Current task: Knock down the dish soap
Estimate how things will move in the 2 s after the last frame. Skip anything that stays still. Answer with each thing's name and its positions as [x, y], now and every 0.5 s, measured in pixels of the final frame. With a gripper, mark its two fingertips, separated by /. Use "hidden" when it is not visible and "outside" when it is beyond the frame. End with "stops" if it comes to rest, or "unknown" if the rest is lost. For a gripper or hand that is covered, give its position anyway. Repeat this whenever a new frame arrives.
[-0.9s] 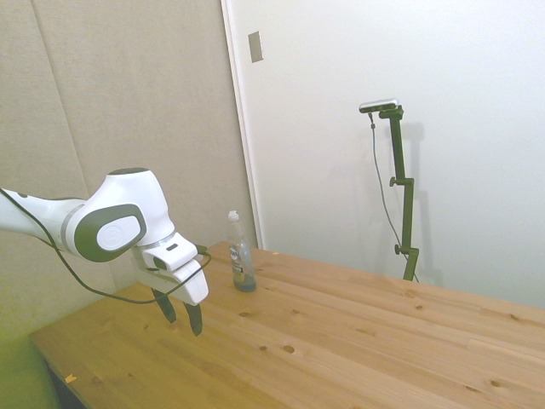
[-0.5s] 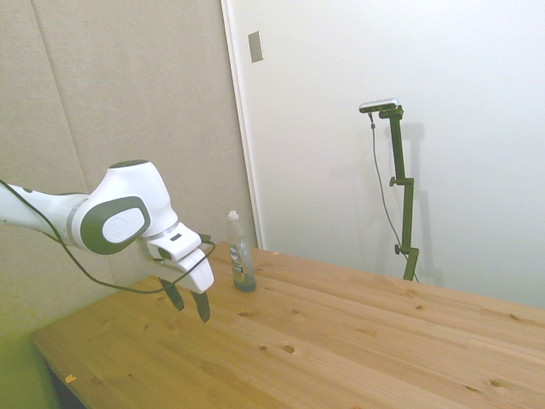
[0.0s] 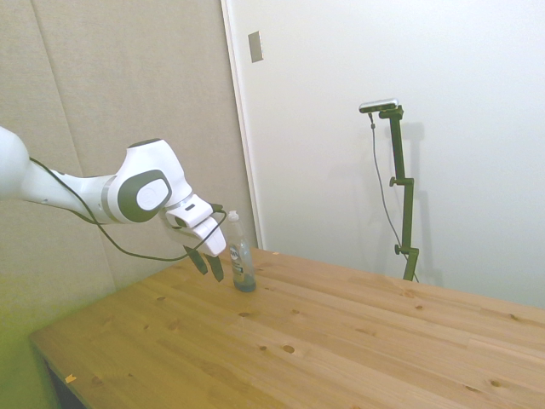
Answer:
clear dish soap bottle: [241, 257] [241, 257] [256, 258] [272, 259] [281, 259]
robot gripper: [204, 273]/[220, 280] [219, 268]/[226, 271] [234, 260]/[239, 261] [248, 251]/[252, 252] [257, 246]/[260, 246]

